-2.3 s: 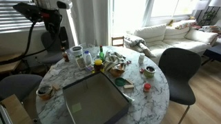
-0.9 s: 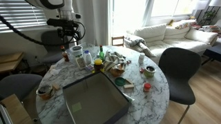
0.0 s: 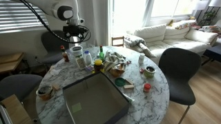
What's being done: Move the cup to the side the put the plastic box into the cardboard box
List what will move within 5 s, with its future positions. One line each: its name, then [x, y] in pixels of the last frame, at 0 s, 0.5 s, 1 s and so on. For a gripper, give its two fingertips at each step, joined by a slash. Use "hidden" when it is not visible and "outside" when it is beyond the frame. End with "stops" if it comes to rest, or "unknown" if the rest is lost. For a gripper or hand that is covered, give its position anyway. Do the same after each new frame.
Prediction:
white plastic cup: [77, 53] [77, 53] [77, 53] [77, 53] [77, 53] [77, 53] [77, 53] [78, 51] [77, 47] [75, 42] [73, 40]
gripper: [81, 42]/[71, 42] [81, 42]/[71, 42] [82, 43]/[72, 43] [84, 45]/[75, 46] [85, 47]/[77, 48] [84, 49]/[79, 49] [83, 49]/[82, 49] [83, 46]/[82, 46] [81, 41]/[81, 41] [79, 36]/[79, 36] [79, 32]/[78, 32]

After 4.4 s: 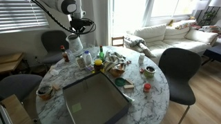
white plastic cup: [75, 42] [74, 39] [68, 48] [62, 57] [57, 66] [58, 70] stops
gripper: [79, 37]/[79, 37] [79, 32]/[79, 32] [72, 38]/[71, 38] [62, 52]/[61, 51] [65, 61]/[64, 61] [67, 66]/[65, 65] [73, 57]/[65, 56] [75, 48]/[63, 47] [75, 48]/[64, 48] [74, 49]/[63, 51] [75, 51]/[66, 54]

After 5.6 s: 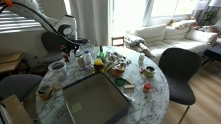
clear plastic box: [82, 54] [82, 54] [83, 53] [83, 52] [83, 51] [84, 49] [84, 46] [85, 42] [85, 39] [84, 36] [84, 36]
small white cylinder: hidden hidden hidden [76, 58] [76, 57] [76, 55] [76, 52] [76, 47] [77, 44] [78, 42] [79, 43]
gripper: [75, 54]/[70, 56] [73, 55]/[72, 55] [73, 54]/[72, 54] [73, 51]/[73, 52] [74, 50]/[73, 50] [74, 48]/[74, 48] [75, 44]/[74, 44] [75, 40]/[74, 41] [72, 35]/[71, 35] [69, 31]/[68, 31] [68, 33]/[68, 33]

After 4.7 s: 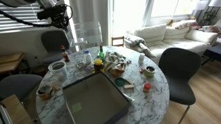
clear plastic box: [84, 35] [85, 37] [87, 41] [88, 48] [87, 65] [86, 81] [90, 87] [92, 90] [92, 93] [94, 95] [94, 95]
small white cylinder: [78, 41] [80, 44] [82, 49] [81, 56] [75, 71] [73, 85] [78, 90] [82, 92] [82, 96] [83, 97] [84, 99]
gripper: [68, 31]/[68, 32] [68, 33]/[68, 33] [72, 36]/[71, 36] [73, 37]/[72, 37] [71, 48]/[71, 48] [71, 61]/[70, 60] [76, 66]/[76, 65] [81, 69]/[80, 69] [82, 74]/[81, 73] [83, 75]/[83, 75] [85, 76]/[83, 74]

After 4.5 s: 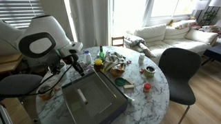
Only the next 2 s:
small white cylinder: [83, 96] [84, 99] [86, 102] stops
gripper: [83, 75]/[83, 75] [84, 76]/[83, 75] [88, 72]/[83, 68] [84, 65]/[74, 61] [64, 62]/[53, 56]

